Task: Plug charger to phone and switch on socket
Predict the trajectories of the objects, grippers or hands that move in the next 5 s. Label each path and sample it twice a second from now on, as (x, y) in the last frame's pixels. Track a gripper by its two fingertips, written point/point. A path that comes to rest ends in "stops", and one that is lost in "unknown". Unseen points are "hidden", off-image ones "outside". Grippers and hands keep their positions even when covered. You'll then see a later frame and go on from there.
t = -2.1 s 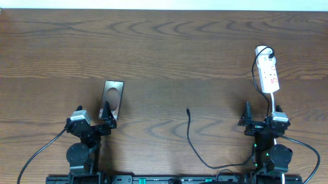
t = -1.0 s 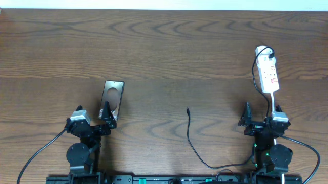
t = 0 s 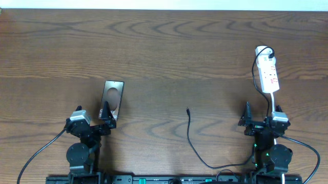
robot's left gripper: (82, 107)/(107, 103) (82, 107)/(107, 103) (82, 107)/(107, 103) (81, 107)/(106, 103) (76, 88)/(104, 85) (82, 68)/(109, 66) (91, 78)/(108, 77) (87, 78)/(112, 77) (91, 87)/(116, 86) (96, 96)/(119, 96) (99, 97)/(121, 99)

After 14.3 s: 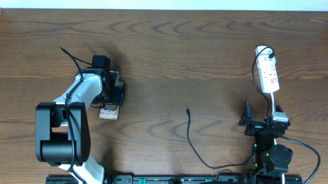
Galaxy smartphone: (111, 101) (114, 95) (118, 90) (125, 81) (138, 69) (152, 57) stops
robot's left gripper: (104, 100)/(121, 102) (104, 100)/(121, 102) (101, 92)/(119, 94) (124, 81)/(139, 77) (147, 63)/(150, 50) (153, 67)/(151, 46) stops

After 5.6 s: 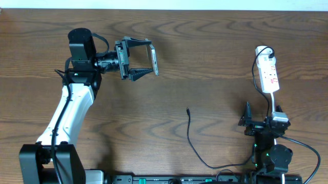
Galaxy smartphone: (152, 57) (152, 56) (147, 54) (144, 54) (143, 51) (143, 49) (142, 49) (142, 49) (148, 50) (154, 50) (156, 49)
robot's left gripper: (153, 67)/(151, 43) (152, 63)/(151, 44) (145, 61)/(149, 48) (141, 61)/(147, 49) (141, 58)/(146, 45) (142, 57)/(146, 43) (140, 56)/(142, 39) (140, 56)/(142, 39) (146, 57)/(149, 40) (153, 59)/(157, 42) (157, 58)/(161, 41)
robot's right gripper: (247, 103)/(276, 107) (247, 103)/(276, 107) (248, 103)/(276, 107) (248, 103)/(277, 107) (243, 103)/(268, 106) (222, 77)/(241, 71) (178, 70)/(186, 58) (158, 74)/(167, 61) (158, 70)/(169, 58) (160, 65)/(172, 56) (162, 60)/(172, 54)

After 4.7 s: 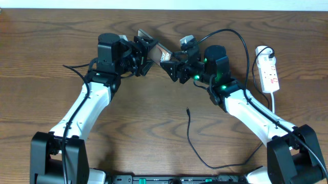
Galaxy smartphone: (154, 49) (156, 49) (159, 49) (165, 51) (164, 51) (166, 51) (179, 42) (179, 42) (162, 49) (151, 53) (150, 52)
robot's left gripper: (154, 58)/(157, 41) (157, 58)/(160, 41) (157, 58)/(161, 41) (164, 61)/(168, 44) (164, 60)/(168, 44) (163, 62)/(168, 41) (164, 63)/(169, 42) (154, 59)/(156, 38) (150, 51)/(152, 31) (147, 46)/(148, 32) (147, 41)/(147, 38)
robot's right gripper: (161, 64)/(172, 55) (163, 59)/(172, 54) (158, 61)/(169, 56) (159, 61)/(169, 57) (165, 58)/(166, 58) (166, 58)/(166, 58) (177, 49)/(177, 49) (185, 45)/(185, 45) (157, 55)/(157, 55) (151, 56)/(151, 56) (151, 55)/(151, 55)

